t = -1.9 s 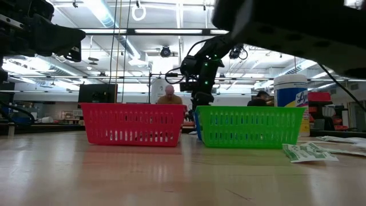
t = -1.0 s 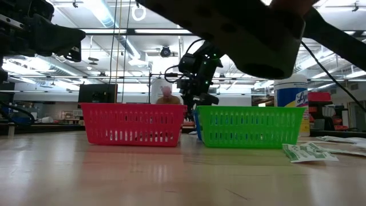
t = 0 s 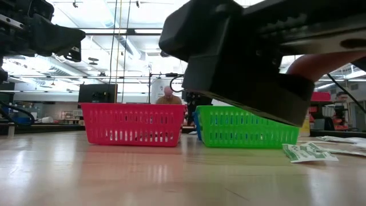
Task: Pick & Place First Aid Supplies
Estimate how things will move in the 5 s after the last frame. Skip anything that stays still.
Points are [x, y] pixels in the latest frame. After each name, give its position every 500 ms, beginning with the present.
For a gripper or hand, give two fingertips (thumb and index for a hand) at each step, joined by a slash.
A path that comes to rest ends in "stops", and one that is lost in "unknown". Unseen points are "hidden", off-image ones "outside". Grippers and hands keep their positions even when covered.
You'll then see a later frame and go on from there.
operator's hand: [288, 76]/[252, 54] [306, 60]/[266, 37] [324, 43]/[280, 20] [328, 51]/[280, 30] [331, 64]/[279, 42] [325, 90]/[275, 65] [323, 112]/[274, 84] [336, 120]/[286, 90] [335, 109]/[285, 80] [330, 93]/[280, 66] outside
robot's right gripper: [197, 130]/[189, 124] [202, 130]/[194, 125] [200, 123]/[195, 119] [201, 114]/[196, 113] [199, 124]/[193, 123] [196, 126]/[191, 123] [197, 130]/[192, 127] [195, 128]/[192, 127] [198, 129]/[193, 127] [199, 128]/[195, 125] [191, 112]/[199, 114]

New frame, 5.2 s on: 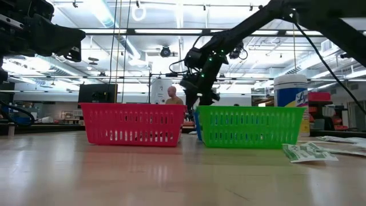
robot's right gripper: [186, 111]/[197, 114] [185, 116]/[197, 117] [184, 114]/[196, 116] [188, 113]/[200, 116] [192, 116]/[200, 117] [189, 114]/[193, 113] [190, 111]/[193, 111] [192, 114]/[192, 114] [196, 124]/[196, 124] [197, 124]/[197, 124] [194, 126]/[194, 126]

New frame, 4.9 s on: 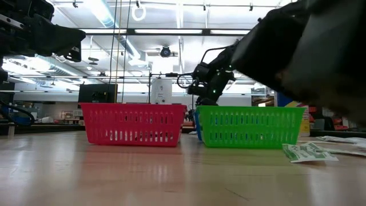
robot's right gripper: [193, 124]/[193, 124] [199, 130]/[199, 130] [208, 134]/[208, 134] [222, 136]/[222, 136] [220, 120]/[220, 120] [216, 118]/[215, 118] [225, 132]/[219, 130] [225, 129]/[216, 125] [227, 127]/[217, 124] [211, 112]/[215, 113] [210, 117]/[224, 119]

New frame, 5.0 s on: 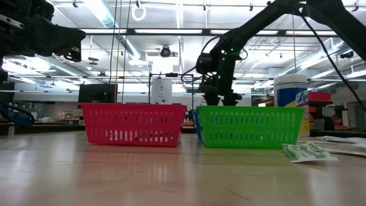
robot's right gripper: [210, 117]/[224, 119] [212, 128]/[226, 130] [213, 133]/[228, 134] [214, 133]/[226, 134] [216, 135]/[226, 135] [216, 135]/[225, 135] [218, 135]/[224, 135] [218, 135]/[224, 135] [218, 132]/[224, 132] [214, 132]/[223, 132] [210, 132]/[223, 131]

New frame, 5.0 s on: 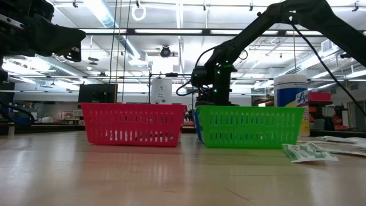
small flat first aid packet: hidden hidden hidden hidden hidden hidden hidden hidden hidden [215, 104] [210, 93]
robot's right gripper: [210, 132]/[223, 131] [213, 132]/[225, 132] [213, 134]/[225, 133] [214, 136]/[226, 136] [215, 137]/[225, 137] [217, 137]/[224, 137] [218, 137]/[223, 137] [218, 130]/[223, 131] [218, 125]/[223, 126] [210, 101]/[215, 103] [207, 92]/[210, 95]

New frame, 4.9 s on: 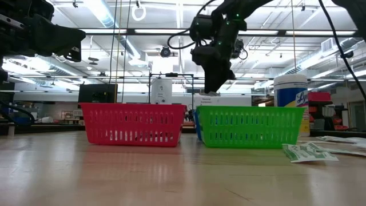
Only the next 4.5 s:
robot's right gripper: [207, 93]/[211, 95] [205, 89]/[208, 92] [215, 101]/[218, 104] [231, 116]/[233, 118] [229, 89]/[233, 94] [240, 85]/[247, 89] [257, 112]/[268, 113] [253, 114]/[267, 116] [256, 115]/[271, 116] [264, 122]/[279, 123]

